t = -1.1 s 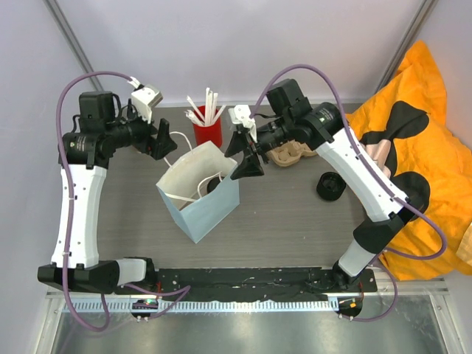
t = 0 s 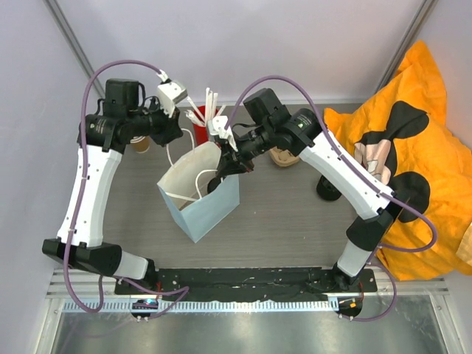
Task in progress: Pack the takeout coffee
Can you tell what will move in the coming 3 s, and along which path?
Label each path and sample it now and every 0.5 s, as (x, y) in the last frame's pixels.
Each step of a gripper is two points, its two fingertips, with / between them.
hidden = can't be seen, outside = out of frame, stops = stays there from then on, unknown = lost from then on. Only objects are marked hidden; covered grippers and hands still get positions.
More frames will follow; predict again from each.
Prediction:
light blue paper bag: (200, 192) (216, 189) (223, 187) (230, 184) (231, 183) stops
white wrapped straw: (185, 199) (197, 190) (204, 184) (211, 181) (214, 180) (215, 178) (217, 177)
coffee cup with black lid: (216, 191) (233, 190) (241, 191) (247, 191) (249, 191) stops
robot's left gripper: (182, 132)/(183, 133) (198, 125)/(198, 126) (224, 125)/(224, 126) (232, 120)/(233, 120) (240, 119)/(241, 120) (229, 104)/(245, 129) (155, 88)/(185, 110)
robot's right gripper: (216, 176)/(216, 174) (226, 170)/(226, 170) (238, 183)/(238, 182) (237, 182)/(237, 181) (237, 183)/(237, 182) (241, 190)/(242, 159) (285, 148)/(304, 116)

